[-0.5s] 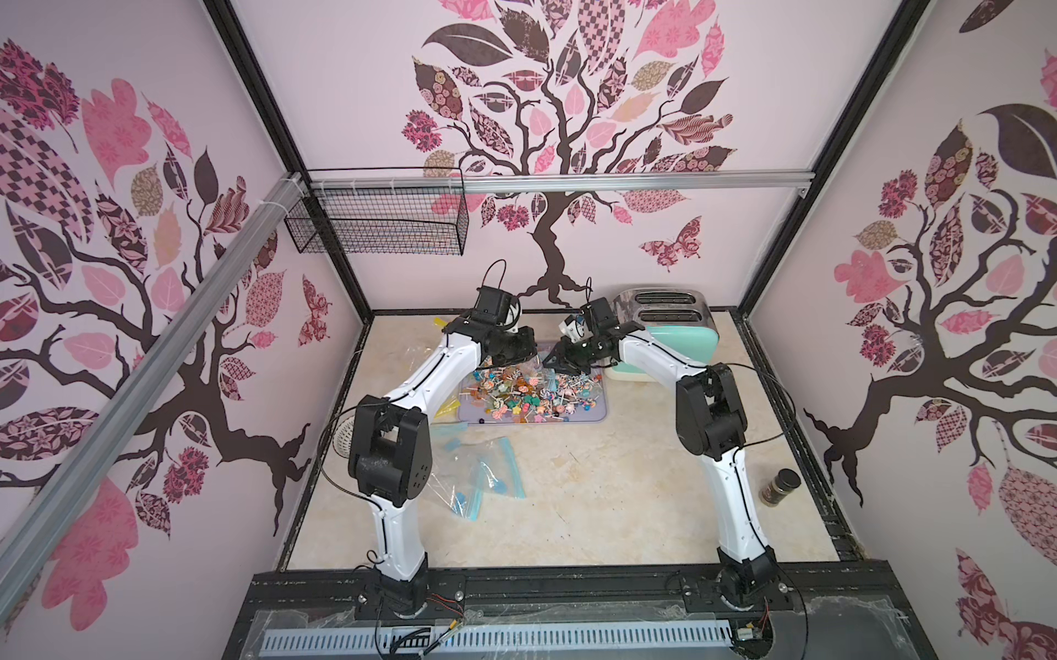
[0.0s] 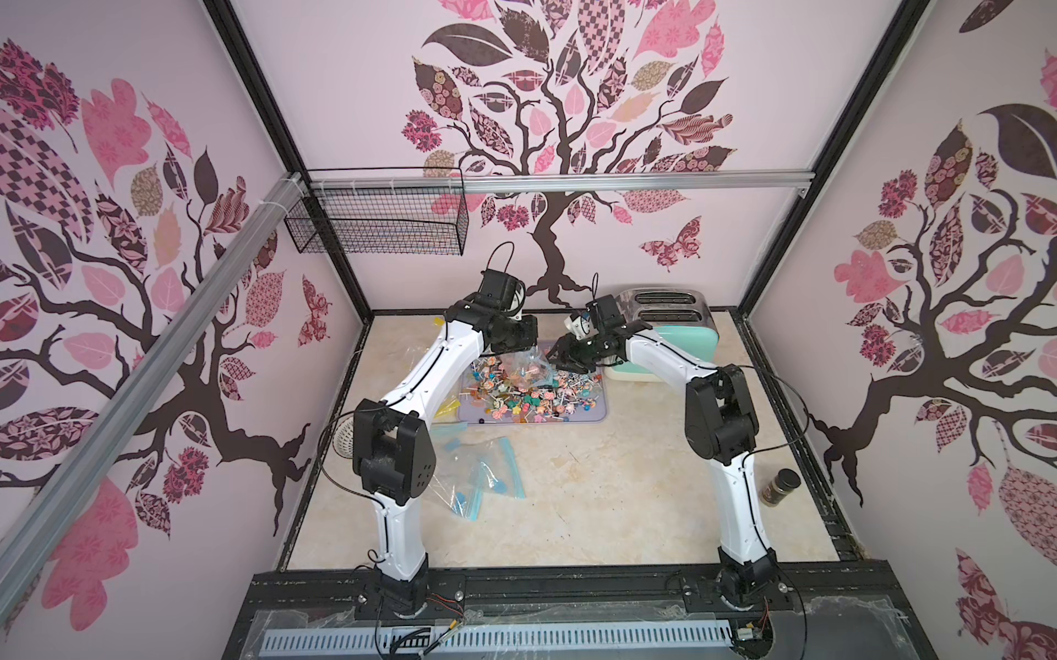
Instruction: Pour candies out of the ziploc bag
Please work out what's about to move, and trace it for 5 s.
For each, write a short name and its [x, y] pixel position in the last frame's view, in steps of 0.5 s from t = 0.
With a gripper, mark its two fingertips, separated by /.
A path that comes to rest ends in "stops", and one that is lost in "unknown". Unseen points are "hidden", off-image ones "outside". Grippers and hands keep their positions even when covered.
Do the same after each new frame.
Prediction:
clear ziploc bag with blue zip: [525, 365] [522, 365] [520, 365] [519, 364] [520, 362] [519, 359] [525, 352] [536, 345] [536, 346] [543, 345] [554, 346]
robot's left gripper: [532, 340]/[533, 340] [525, 337]/[526, 337] [520, 348]/[521, 348] [521, 346]/[523, 346] [524, 347]/[525, 347] [526, 346]/[527, 346] [493, 322]/[519, 318] [478, 334]/[503, 330] [490, 354]/[491, 353] [504, 361]/[505, 361] [525, 351]/[526, 351]
robot's right gripper: [543, 360]/[555, 367] [545, 366]/[558, 373] [547, 369]/[560, 375] [523, 383]/[538, 377] [525, 382]/[545, 369] [522, 356]/[525, 354] [528, 359]/[529, 359] [544, 346]/[544, 347] stops

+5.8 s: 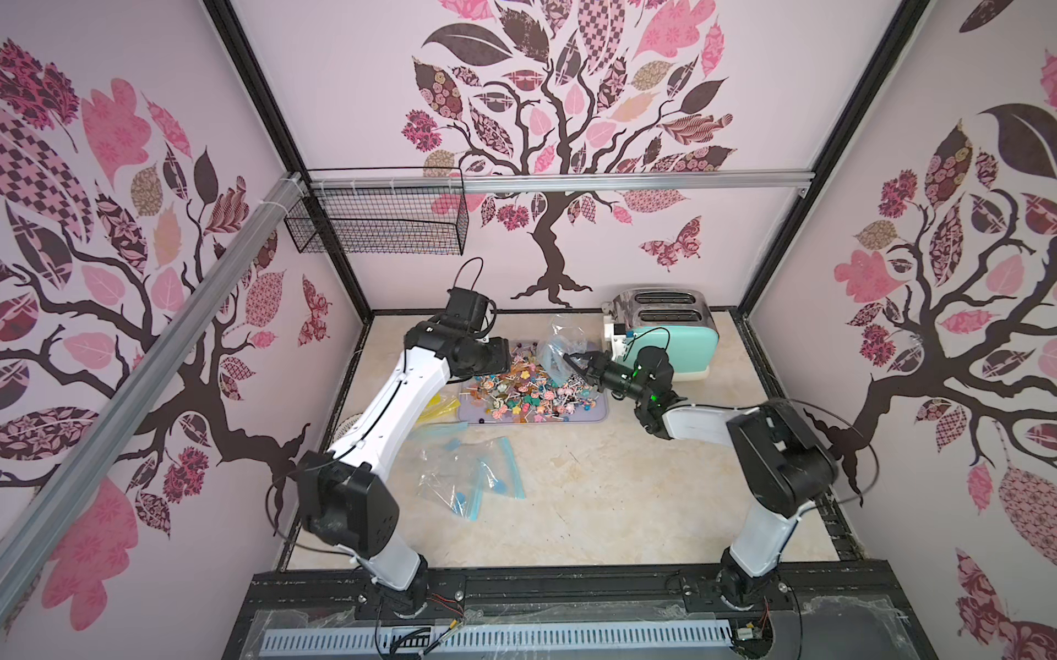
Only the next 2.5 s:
clear ziploc bag with blue zip: [563, 351] [564, 406] [576, 442] [592, 450] stops
robot's left gripper: [483, 364]/[510, 360] [471, 386]/[511, 380] [453, 385]/[495, 377] [426, 371]/[471, 361] [382, 411]/[426, 399] [395, 410]/[434, 401]
robot's right gripper: [564, 356]/[564, 356] [576, 428]/[576, 428] [571, 465]/[591, 449] [576, 446]/[612, 422] [697, 388]/[739, 400] [685, 404]/[724, 412]

